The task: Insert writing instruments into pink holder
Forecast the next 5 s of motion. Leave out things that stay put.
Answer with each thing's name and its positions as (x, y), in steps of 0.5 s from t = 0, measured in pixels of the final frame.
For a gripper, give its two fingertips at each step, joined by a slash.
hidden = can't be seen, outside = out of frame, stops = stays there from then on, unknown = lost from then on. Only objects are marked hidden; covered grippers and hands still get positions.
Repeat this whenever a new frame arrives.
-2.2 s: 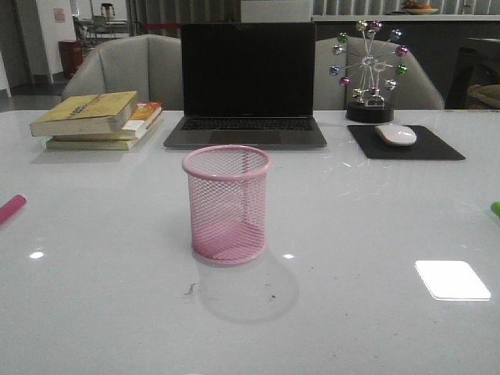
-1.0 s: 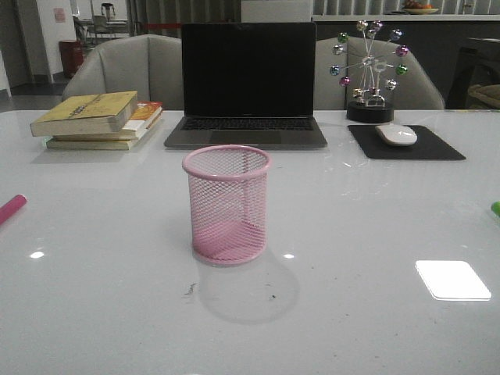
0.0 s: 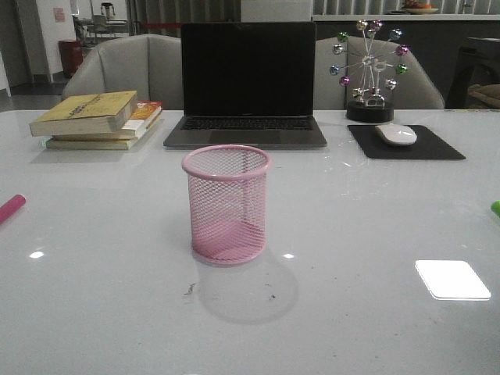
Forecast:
green marker pen: (497, 209) (497, 209) (497, 209) hidden hidden hidden hidden (457, 116) (359, 143) (261, 171) (221, 182)
robot's right gripper: outside outside outside outside outside outside outside (417, 59)/(440, 59) (234, 20)/(259, 22) (217, 115)/(243, 113) (229, 44)/(270, 44)

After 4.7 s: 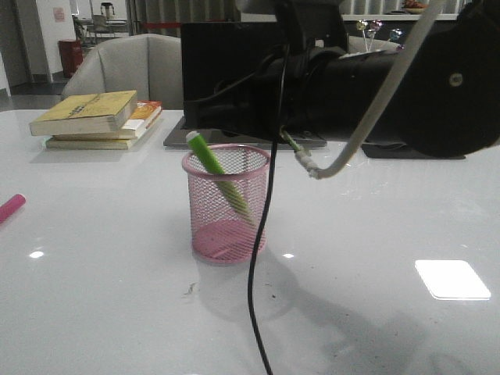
pink marker pen: (6, 212) (6, 212) (6, 212) (6, 212) (6, 212) (6, 212) (6, 212) (5, 179) (22, 152) (110, 149) (197, 146)
robot's left gripper: outside outside outside outside outside outside/(9, 208) outside/(26, 216) outside/(18, 223) (26, 120)/(42, 120) outside (275, 57)/(294, 58)
robot's right gripper: (212, 114)/(248, 111) outside (484, 79)/outside outside stops

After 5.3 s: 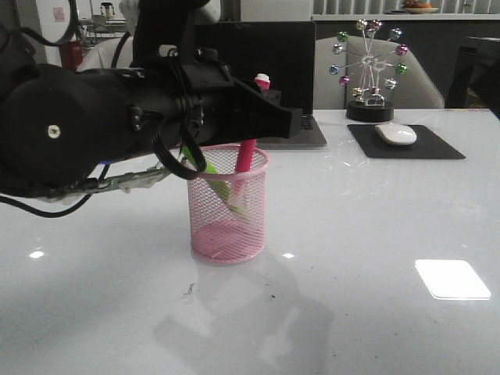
pink marker pen: (248, 144) (238, 181) (237, 188) stops
robot's left gripper: (277, 113)/(298, 116) (264, 69)/(307, 76) (95, 10)/(133, 13) outside outside outside outside outside outside outside outside

